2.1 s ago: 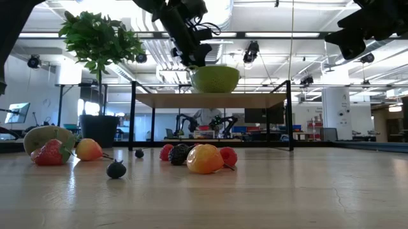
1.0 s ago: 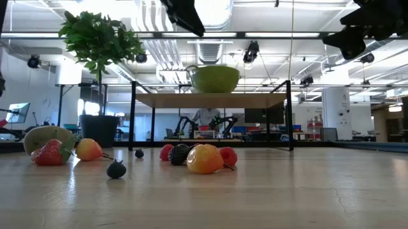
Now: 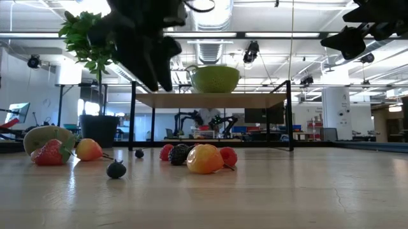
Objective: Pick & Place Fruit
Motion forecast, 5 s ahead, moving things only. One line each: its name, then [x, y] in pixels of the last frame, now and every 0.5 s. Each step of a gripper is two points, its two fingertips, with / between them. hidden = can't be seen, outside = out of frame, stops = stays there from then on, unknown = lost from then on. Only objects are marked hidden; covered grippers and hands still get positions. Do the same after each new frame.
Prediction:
red raspberry: [168, 153] [168, 153] [168, 153] [168, 153] [166, 152] [165, 151] [163, 150] [214, 69] [219, 41] hidden hidden
robot's left gripper: [169, 91]/[157, 90] [166, 119]/[152, 121] [165, 141]/[150, 146] [172, 153]/[156, 159] [172, 153]/[160, 158] [171, 154]/[163, 157] [169, 150]/[161, 153] [219, 68]/[218, 71] [225, 30]/[228, 30] [206, 59]/[210, 59] [203, 69]/[206, 69]

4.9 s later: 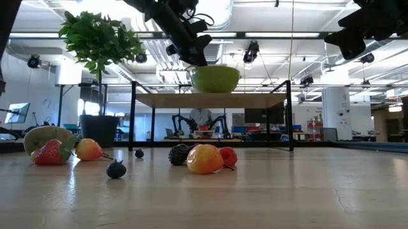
robot's left gripper: [203, 69]/[207, 68] [202, 72]/[206, 72] [201, 73]/[207, 73] [212, 55]/[216, 54] [212, 50]/[214, 47] [206, 80]/[207, 79] [204, 107]/[204, 108] [198, 125]/[198, 126] [199, 143]/[198, 145] [197, 145]/[196, 148] [198, 154]/[197, 157]

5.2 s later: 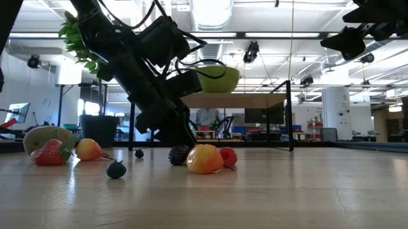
red raspberry: hidden hidden [212, 129] [234, 60] [233, 27] [218, 50] hidden hidden hidden hidden hidden
robot's left gripper: [199, 154]/[198, 156] [199, 154]/[198, 156] [205, 145]/[205, 146] [249, 51]/[250, 50] [235, 30]/[238, 28] [213, 55]/[217, 54] [215, 67]/[218, 66] [214, 67]/[218, 67] [215, 61]/[219, 61] [216, 53]/[218, 50] [203, 69]/[200, 66]

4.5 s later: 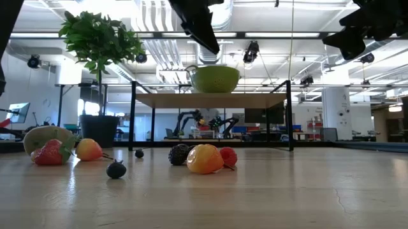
dark blackberry: [182, 153] [182, 153] [182, 153] [182, 153] [182, 153] [182, 153] [182, 153] [182, 152] [213, 98] [233, 34] [218, 45]
robot's left gripper: [216, 53]/[218, 50] [203, 69]/[200, 66] [193, 110]/[182, 111] [193, 127]/[180, 131] [192, 147]/[178, 152] [191, 154]/[177, 160] [189, 155]/[180, 159] [189, 155]/[180, 159] [221, 96]/[216, 99] [237, 27]/[239, 28] [215, 51]/[218, 52]
robot's right gripper: [340, 24]/[323, 42] [338, 26]/[324, 41] [337, 27]/[325, 40] [337, 28]/[325, 40] [335, 29]/[326, 38] [334, 30]/[328, 37] [332, 32]/[329, 35] [332, 33]/[330, 35] [333, 31]/[328, 36] [335, 30]/[327, 38] [336, 28]/[326, 39]

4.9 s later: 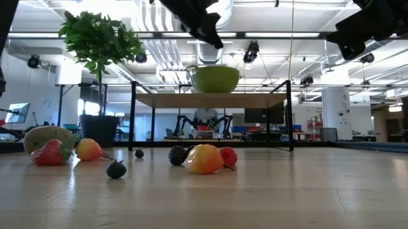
robot's left gripper: [219, 45]/[222, 46] [212, 66]/[215, 67] [212, 67]/[215, 69] [212, 65]/[215, 68] [217, 38]/[220, 38] [199, 80]/[196, 76] [185, 123]/[179, 124] [183, 135]/[178, 138] [182, 150]/[177, 153] [179, 152]/[177, 153] [179, 152]/[177, 153]

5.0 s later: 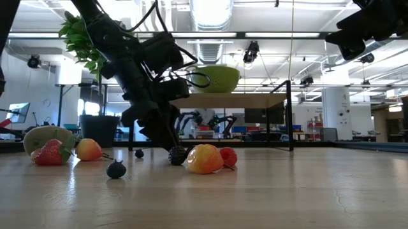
robot's left gripper: [179, 152]/[177, 153] [189, 141]/[188, 141] [233, 71]/[233, 69] [237, 23]/[239, 21] [213, 59]/[215, 59] [210, 70]/[211, 70] [208, 71]/[212, 70] [218, 43]/[222, 40] [207, 43]/[207, 38] [170, 84]/[163, 81] [148, 130]/[137, 132]

